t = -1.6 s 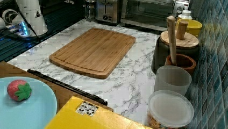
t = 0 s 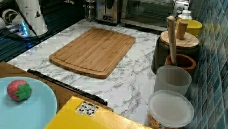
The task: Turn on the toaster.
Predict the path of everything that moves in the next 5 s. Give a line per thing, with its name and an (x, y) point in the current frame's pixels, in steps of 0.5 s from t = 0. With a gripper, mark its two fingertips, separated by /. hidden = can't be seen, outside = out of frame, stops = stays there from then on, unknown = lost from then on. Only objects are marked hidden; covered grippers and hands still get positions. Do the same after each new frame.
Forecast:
toaster lever: (105, 4) (105, 4) (105, 4) (105, 4) (105, 4) (105, 5) (105, 9) (105, 13) hidden hidden hidden
black robot gripper: (109, 9)/(111, 9) outside outside outside outside (103, 6)/(105, 6) (102, 10)/(104, 10) (101, 15)/(103, 15) (99, 21)/(101, 21) (99, 23)/(101, 24) (99, 24)/(101, 24)

